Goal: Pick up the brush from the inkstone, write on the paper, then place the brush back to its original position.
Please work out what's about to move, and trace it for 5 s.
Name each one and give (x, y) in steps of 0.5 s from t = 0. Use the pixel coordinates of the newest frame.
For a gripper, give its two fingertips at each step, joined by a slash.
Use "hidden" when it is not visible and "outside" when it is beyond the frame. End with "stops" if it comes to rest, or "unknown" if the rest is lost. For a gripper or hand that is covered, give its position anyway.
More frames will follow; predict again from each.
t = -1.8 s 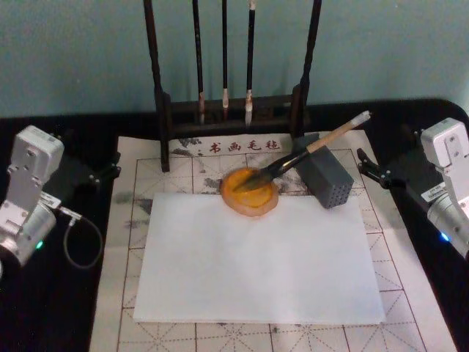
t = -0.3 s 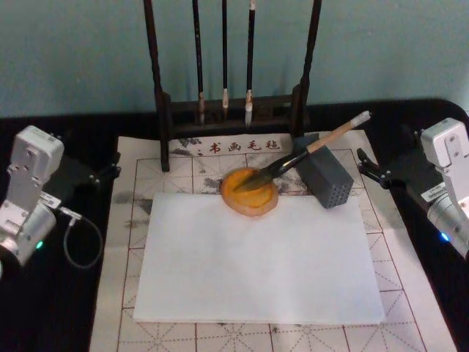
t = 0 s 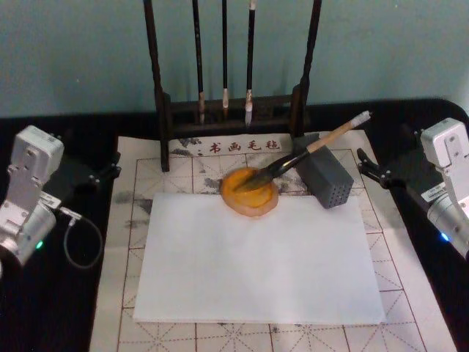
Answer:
robot's right gripper: (361, 149)/(403, 126) (361, 149)/(403, 126) (361, 149)/(403, 126) (356, 152)/(398, 129) (347, 150)/(387, 136) (348, 132)/(379, 138) (342, 121)/(366, 139) (336, 117)/(359, 137) (329, 111)/(351, 133) (328, 110)/(348, 135) (329, 111)/(347, 136)

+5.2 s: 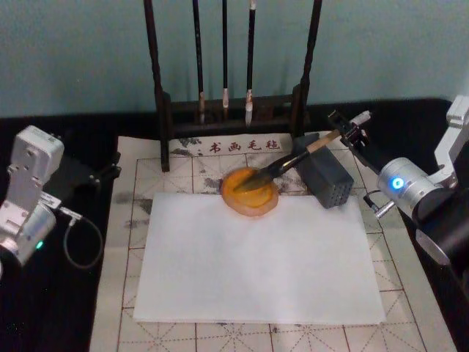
large calligraphy brush with wooden handle: (300, 153) (300, 153) (301, 153) (302, 152) (303, 144) (304, 133) (305, 125) (306, 123) (310, 125) (313, 124) (314, 120)
robot's right gripper: (329, 110)/(347, 136) (331, 113)/(345, 132) (335, 120)/(341, 127) (337, 121)/(340, 126) (337, 106)/(341, 111) (335, 90)/(339, 94) (328, 84)/(334, 86) (323, 84)/(329, 84) (327, 88)/(333, 87) (331, 89)/(337, 88) (337, 83)/(344, 82)

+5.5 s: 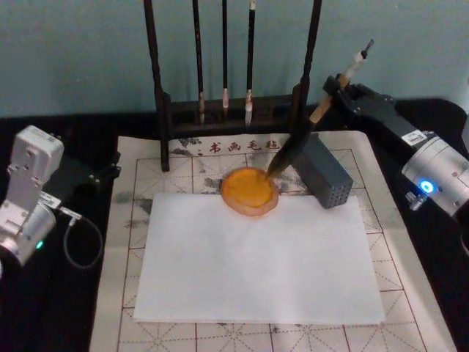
large calligraphy brush with wooden handle: (316, 116) (304, 132) (290, 147) (275, 163) (273, 172) (287, 169) (298, 166) (305, 125) (317, 103) (307, 126) (303, 137)
robot's right gripper: (331, 79)/(338, 77) (319, 94)/(326, 92) (292, 113)/(298, 110) (275, 130)/(281, 127) (282, 133)/(289, 129) (299, 134)/(306, 131) (309, 128)/(315, 124) (322, 86)/(328, 84) (344, 64)/(350, 66) (336, 92)/(341, 95) (334, 101)/(338, 105)

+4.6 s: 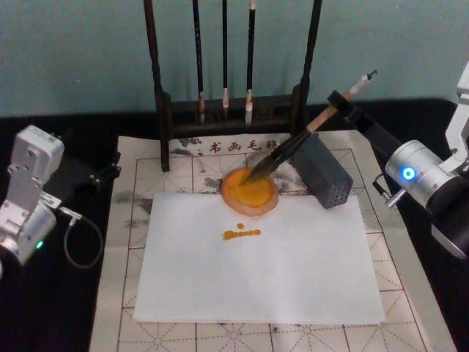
large calligraphy brush with wooden handle: (305, 131) (303, 138) (301, 147) (301, 147) (301, 148) (301, 150) (302, 153) stops
robot's right gripper: (335, 94)/(340, 98) (333, 103)/(337, 107) (332, 111)/(336, 115) (332, 112)/(336, 116) (333, 111)/(337, 116) (327, 106)/(339, 118) (323, 102)/(344, 123) (325, 102)/(345, 124) (328, 108)/(348, 130) (332, 113)/(352, 136) (336, 123)/(358, 145)

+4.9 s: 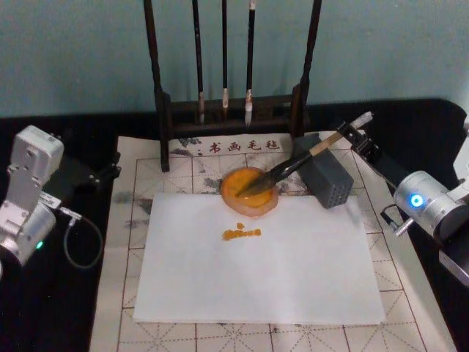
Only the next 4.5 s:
robot's right gripper: (338, 120)/(358, 142) (325, 136)/(358, 143) (314, 164)/(353, 152) stops

